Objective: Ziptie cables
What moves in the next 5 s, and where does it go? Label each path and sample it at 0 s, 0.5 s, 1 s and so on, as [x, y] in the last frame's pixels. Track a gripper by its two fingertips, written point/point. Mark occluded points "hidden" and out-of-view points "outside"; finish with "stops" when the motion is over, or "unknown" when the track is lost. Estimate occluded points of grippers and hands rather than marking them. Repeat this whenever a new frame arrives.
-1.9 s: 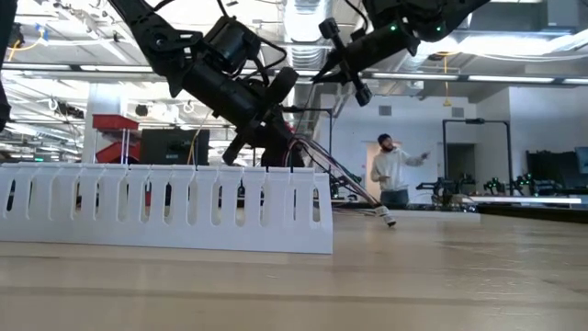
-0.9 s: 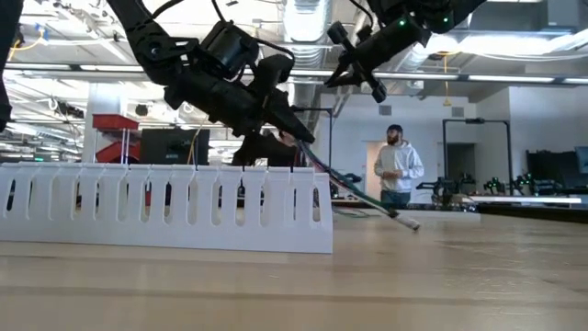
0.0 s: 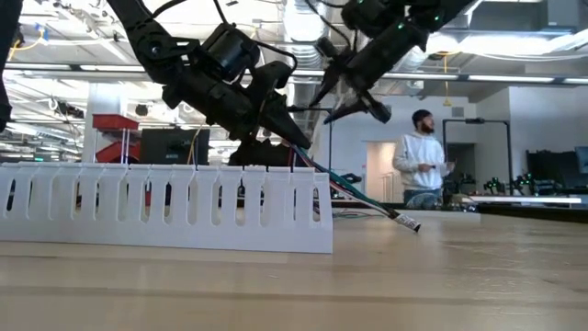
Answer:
right gripper: [309, 107]/[323, 123] [298, 120]/[311, 138] [299, 127]/[308, 139] [303, 130]/[309, 143] [302, 132]/[312, 150] [300, 132]/[311, 145] [301, 125]/[306, 130] [299, 129]/[304, 134] [299, 132]/[308, 141] [300, 136]/[310, 153] [298, 136]/[305, 151]

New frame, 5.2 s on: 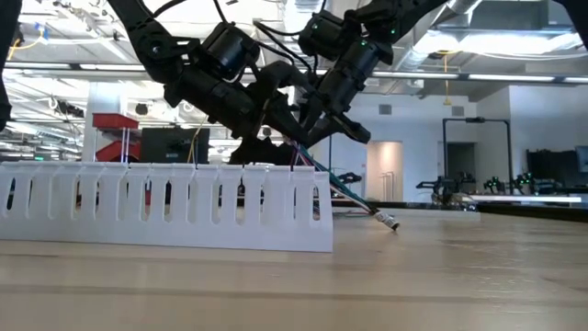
multicolored cable bundle: [323, 178] [325, 177] [325, 171] [320, 171] [310, 171] [311, 183] [308, 190] [306, 202] [304, 210] stops
black zip tie: [299, 140] [300, 138] [298, 134] [296, 128] [296, 127] [302, 144] [294, 152] hidden hidden hidden hidden
left gripper: [311, 144]/[295, 154] [312, 142]/[295, 153] [314, 135]/[294, 150] [313, 128]/[291, 148] [314, 126]/[290, 144] [320, 122]/[311, 143] [316, 136]/[294, 147] [312, 144]/[300, 156] [308, 103]/[300, 131] [282, 99]/[273, 125] [252, 106]/[241, 124]
right gripper: [298, 136]/[303, 148] [299, 137]/[304, 149] [297, 136]/[304, 149] [294, 132]/[303, 147] [294, 129]/[306, 146] [292, 131]/[299, 140] [292, 141]/[296, 145] [291, 138]/[295, 143] [315, 153]/[321, 159] [302, 161]/[311, 169] [279, 166]/[291, 177]

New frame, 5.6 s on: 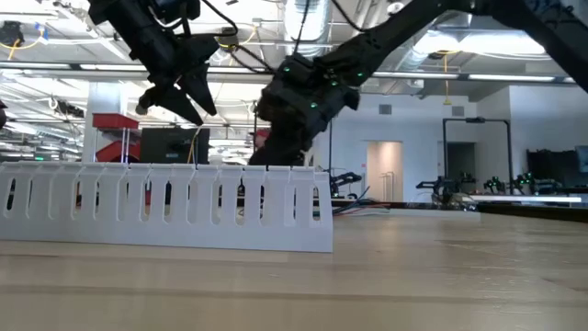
multicolored cable bundle: [301, 210] [301, 210] [301, 210] [301, 210] [301, 210] [276, 171] [262, 99] [266, 60] [256, 64] [258, 65] [263, 69]
black zip tie: hidden hidden hidden hidden hidden [253, 141] [267, 65] [264, 34] [263, 36] [262, 36] [256, 38]
left gripper: [215, 114]/[201, 124] [216, 113]/[203, 123] [215, 113]/[202, 123] [215, 113]/[202, 123] [214, 115]/[201, 124] [218, 112]/[205, 122] [239, 88]/[227, 101] [258, 27]/[250, 47] [260, 32]/[249, 46] [263, 32]/[248, 42] [263, 29]/[249, 40]
right gripper: [252, 173]/[266, 186] [248, 188]/[268, 199] [246, 200]/[266, 208] [250, 206]/[261, 210] [254, 206]/[259, 209] [248, 135]/[254, 138] [264, 59]/[268, 63] [262, 31]/[266, 34] [262, 33]/[266, 36] [261, 32]/[265, 36] [255, 34]/[259, 38]

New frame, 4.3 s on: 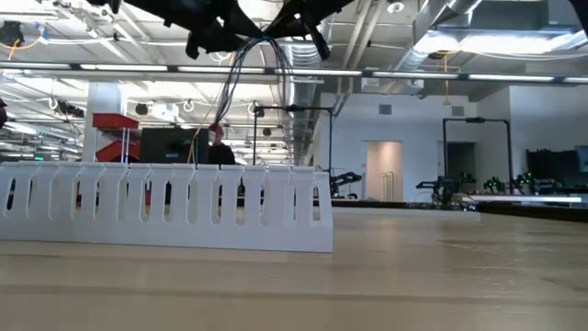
multicolored cable bundle: [251, 66] [269, 63] [253, 77] [231, 72] [231, 79] [231, 84] [231, 83] [230, 82] [230, 92] [231, 110] [306, 138]
black zip tie: [263, 38] [260, 33] [249, 44] [241, 37] [240, 45] [239, 52] [241, 54] [243, 57] [248, 63] [254, 76] [284, 80]
left gripper: [262, 36]/[248, 45] [264, 26]/[249, 37] [262, 33]/[250, 44] [259, 34]/[250, 44] [254, 47]/[247, 54] [249, 58]/[244, 62] [246, 56]/[240, 61] [242, 54]/[236, 60] [234, 56]/[228, 62] [220, 27]/[216, 38] [166, 13]/[164, 24]
right gripper: [262, 34]/[266, 38] [260, 29]/[264, 33] [248, 41]/[252, 45] [239, 30]/[243, 35] [238, 41]/[242, 45] [238, 49]/[241, 54] [241, 53]/[244, 57] [244, 56]/[247, 60] [242, 57]/[246, 61] [246, 71]/[251, 74] [277, 90]/[281, 92]

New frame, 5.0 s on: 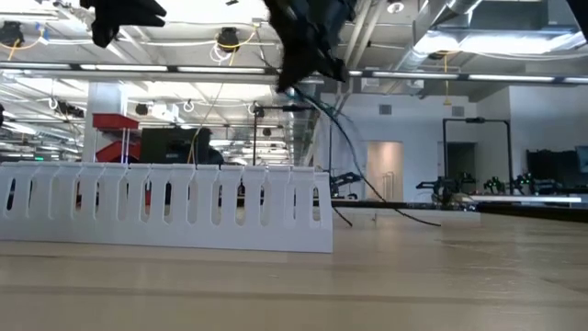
multicolored cable bundle: [306, 138] [354, 191] [354, 206] [354, 218] [358, 218] [364, 218] [371, 218] [374, 218] [374, 202] [360, 147] [361, 172]
black zip tie: [284, 80] [353, 153] [357, 188] [361, 216] [364, 217] [372, 217] [381, 218] [387, 219] [393, 211] [382, 186] [395, 225]
left gripper: [166, 13]/[164, 24] [186, 47]/[181, 59] [210, 118]/[201, 124] [233, 183]/[219, 185] [244, 207]/[220, 207] [244, 213]/[225, 213] [241, 215]/[230, 215] [242, 214]/[233, 214] [237, 176]/[229, 177] [243, 87]/[234, 92] [244, 127]/[236, 133]
right gripper: [277, 90]/[281, 92] [338, 133]/[343, 135] [362, 97]/[372, 102] [382, 63]/[395, 73] [385, 47]/[396, 60] [387, 42]/[396, 57] [388, 40]/[397, 55] [387, 40]/[397, 55] [386, 40]/[397, 55] [384, 40]/[395, 55] [380, 32]/[394, 49]

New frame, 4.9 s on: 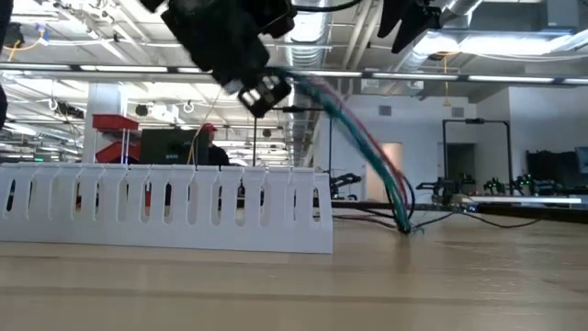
multicolored cable bundle: [372, 165] [317, 200] [257, 191] [219, 198] [185, 204] [171, 206] [163, 208] [160, 209] stops
black zip tie: [401, 226] [367, 222] [306, 218] hidden hidden hidden hidden hidden hidden hidden hidden
white slotted cable duct: [165, 207] [141, 203] [135, 204] [137, 202] stops
left gripper: [265, 111]/[257, 118] [164, 191]/[153, 193] [93, 135]/[83, 139] outside outside outside outside outside outside outside outside
right gripper: [379, 37]/[393, 53] [385, 12]/[398, 32] [367, 28]/[379, 46] [339, 43]/[351, 63] [317, 55]/[329, 77] [316, 55]/[328, 77] [313, 89]/[323, 106] [307, 145]/[315, 153] [300, 169]/[307, 173] [290, 170]/[295, 173] [300, 187]/[305, 189]

